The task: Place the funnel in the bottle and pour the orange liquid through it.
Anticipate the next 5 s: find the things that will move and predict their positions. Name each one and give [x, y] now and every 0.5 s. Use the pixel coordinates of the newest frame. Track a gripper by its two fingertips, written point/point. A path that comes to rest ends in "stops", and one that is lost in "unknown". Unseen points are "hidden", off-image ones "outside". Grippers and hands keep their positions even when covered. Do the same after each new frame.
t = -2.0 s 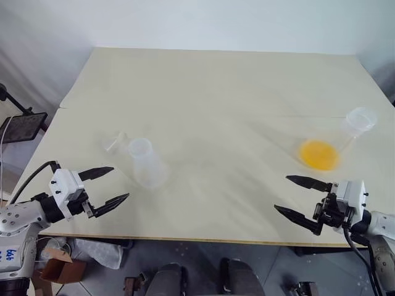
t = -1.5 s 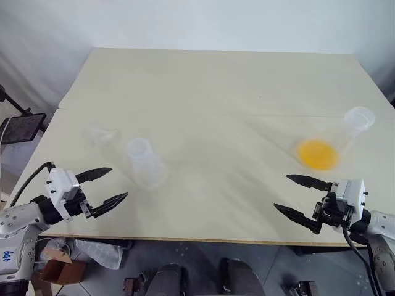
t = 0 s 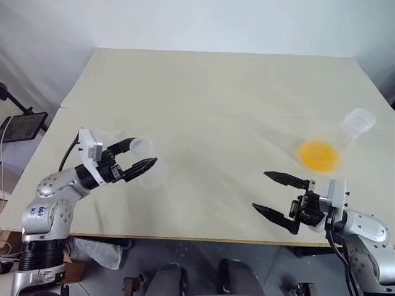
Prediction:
frosted conical bottle: [147, 165] [172, 157] [218, 149] [233, 155] stops
clear funnel: [110, 139] [110, 139] [110, 139] [110, 139] [110, 139] [110, 139] [110, 139] [110, 139] [111, 139] [113, 138] [152, 108]
left gripper: [137, 138]/[158, 158] [167, 131]/[183, 149] [218, 126]/[229, 142] [237, 133]/[246, 149] [223, 129]/[231, 152] [126, 150]/[145, 165] [62, 172]/[92, 176] [95, 140]/[120, 145] [108, 137]/[127, 139] [117, 137]/[123, 138] [152, 112]/[155, 114]
right gripper: [264, 173]/[252, 203] [279, 173]/[263, 201] [309, 183]/[285, 207] [320, 191]/[288, 210] [314, 176]/[283, 197] [271, 158]/[251, 187] [249, 152]/[236, 185] [253, 158]/[239, 188] [258, 159]/[241, 188] [259, 159]/[242, 187] [279, 163]/[258, 189]

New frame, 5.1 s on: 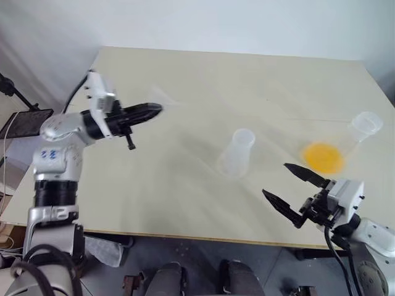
clear funnel: [161, 100] [221, 116] [232, 118] [242, 128] stops
tall clear carafe: [337, 140] [337, 140] [337, 140] [337, 140] [337, 140] [337, 140] [337, 140] [337, 140] [326, 133] [316, 127] [290, 125]
left gripper: [160, 105]/[163, 109] [218, 120]/[217, 124] [227, 120]/[226, 124] [241, 124]/[236, 136] [233, 110]/[223, 145] [169, 131]/[177, 158] [168, 132]/[179, 160] [169, 139]/[181, 166] [171, 137]/[183, 166] [173, 136]/[185, 165] [177, 136]/[188, 165]
right gripper: [283, 164]/[262, 189] [288, 171]/[264, 194] [283, 170]/[258, 194] [284, 169]/[258, 191] [308, 173]/[277, 191] [393, 184]/[349, 185] [389, 147]/[351, 146] [371, 131]/[338, 126] [352, 118]/[322, 117] [334, 104]/[307, 107] [294, 103]/[271, 117]

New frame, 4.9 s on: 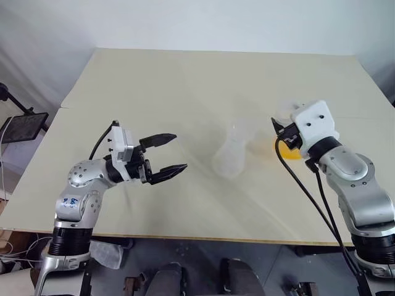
tall clear carafe: [291, 127] [289, 115] [289, 105] [289, 97] [289, 93] [290, 90] [291, 89] [291, 88] [292, 88] [293, 86] [294, 83]
right gripper: [296, 106]/[272, 118] [283, 88]/[264, 113] [267, 89]/[257, 118] [261, 86]/[254, 115] [259, 87]/[253, 114] [257, 88]/[253, 113] [255, 90]/[252, 115] [254, 92]/[252, 117] [255, 92]/[253, 117] [255, 91]/[254, 116] [255, 88]/[254, 113]

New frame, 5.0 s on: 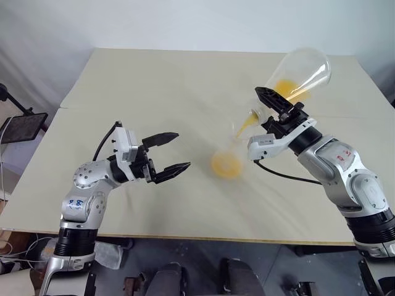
tall clear carafe: [294, 83] [295, 82] [295, 82] [296, 81] [295, 81] [294, 81] [294, 80] [295, 77] [296, 75] [302, 81] [315, 98]
right gripper: [255, 88]/[254, 113] [255, 88]/[254, 114] [255, 88]/[255, 114] [256, 88]/[255, 114] [255, 89]/[254, 115] [254, 89]/[254, 115] [253, 89]/[254, 114] [253, 87]/[254, 113] [254, 85]/[255, 112] [273, 84]/[268, 106] [321, 81]/[299, 91]

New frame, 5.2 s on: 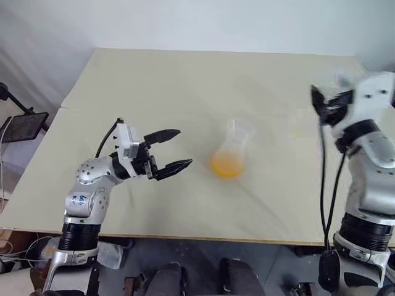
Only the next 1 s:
tall clear carafe: [321, 105] [340, 136] [345, 141]
right gripper: [340, 80]/[312, 85] [364, 115]/[333, 111] [378, 126]/[342, 126]

